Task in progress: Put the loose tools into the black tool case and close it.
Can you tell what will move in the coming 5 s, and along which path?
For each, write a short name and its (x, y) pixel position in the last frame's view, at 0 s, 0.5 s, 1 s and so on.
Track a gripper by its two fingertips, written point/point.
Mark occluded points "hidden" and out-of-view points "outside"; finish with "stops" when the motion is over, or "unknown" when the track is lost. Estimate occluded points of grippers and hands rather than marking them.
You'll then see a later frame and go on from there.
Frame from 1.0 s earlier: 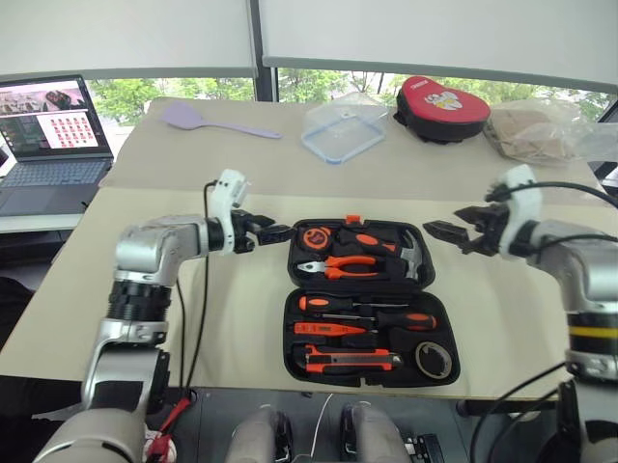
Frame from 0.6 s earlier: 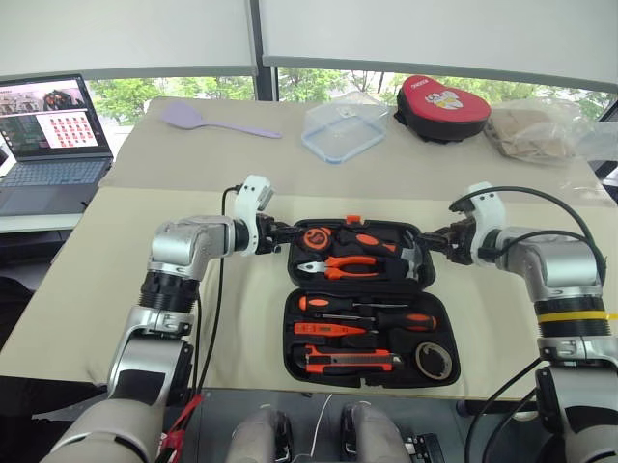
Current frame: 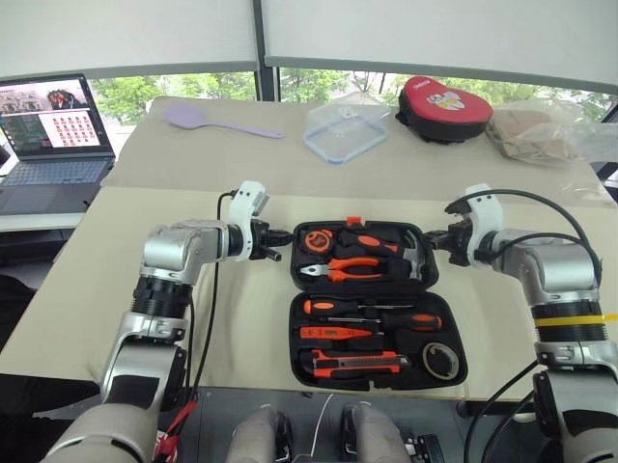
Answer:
black tool case: (374, 307) (374, 307) (373, 306) (365, 254) (363, 234) (357, 259) (333, 300) (347, 307) (346, 297) (352, 282) (348, 282)
left gripper: (295, 238)/(292, 234) (308, 245)/(298, 240) (301, 248)/(297, 243) (296, 209)/(293, 205) (290, 196)/(288, 192) (278, 224)/(274, 216) (247, 286)/(232, 259) (234, 257)/(226, 243) (297, 246)/(295, 243) (334, 243)/(332, 240) (360, 288)/(358, 284)
right gripper: (421, 238)/(424, 234) (421, 238)/(424, 234) (421, 238)/(424, 234) (423, 195)/(425, 190) (433, 179)/(436, 174) (437, 223)/(441, 216) (425, 329)/(437, 313) (415, 385)/(417, 381) (383, 346)/(385, 342) (407, 315)/(409, 312) (389, 336)/(391, 332)

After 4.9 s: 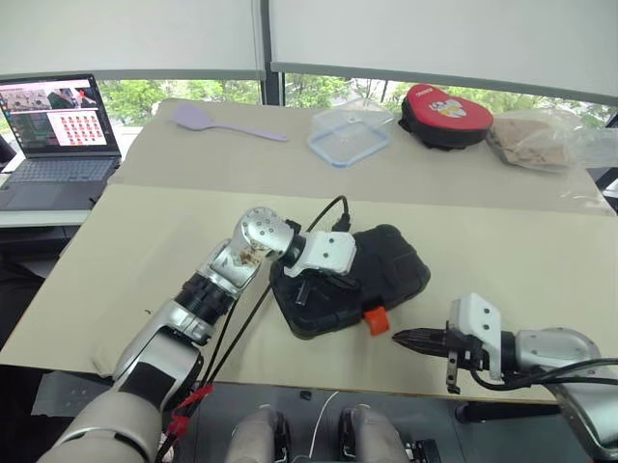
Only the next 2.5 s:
left gripper: (361, 287)/(359, 284) (353, 288)/(351, 285) (357, 287)/(355, 283) (346, 284)/(343, 276) (327, 280)/(322, 265) (269, 293)/(273, 263)
right gripper: (392, 339)/(394, 335) (379, 327)/(380, 323) (370, 326)/(373, 322) (382, 322)/(386, 315) (408, 315)/(412, 303) (438, 314)/(445, 291)

